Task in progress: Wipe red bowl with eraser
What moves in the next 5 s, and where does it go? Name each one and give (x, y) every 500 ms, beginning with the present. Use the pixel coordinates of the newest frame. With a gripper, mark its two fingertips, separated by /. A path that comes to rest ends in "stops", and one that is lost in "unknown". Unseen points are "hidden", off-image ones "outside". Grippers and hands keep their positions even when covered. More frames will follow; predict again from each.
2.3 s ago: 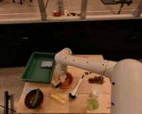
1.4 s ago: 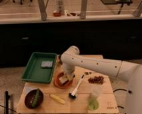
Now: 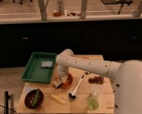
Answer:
tan and black eraser: (60, 82) (66, 81) (66, 78) (62, 78) (62, 81) (66, 80) (68, 76) (62, 77) (61, 82) (65, 83) (66, 77)
robot's right gripper: (61, 81)/(60, 80) (67, 80)/(66, 80) (67, 76)/(66, 76) (61, 76)/(61, 76) (61, 80)/(60, 79) (68, 80)/(67, 80) (68, 75)/(68, 75) (62, 75)/(62, 75) (61, 81)/(60, 80) (67, 82)/(66, 81) (67, 76)/(66, 76)

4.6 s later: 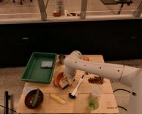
tan and black eraser: (66, 83) (65, 76) (61, 77) (62, 82) (63, 81) stops
robot's right gripper: (67, 82)/(66, 81) (66, 75)/(65, 74) (61, 76)/(61, 75) (63, 81)/(62, 80) (70, 80)/(69, 79) (65, 79)/(64, 78) (63, 79)/(62, 79) stops

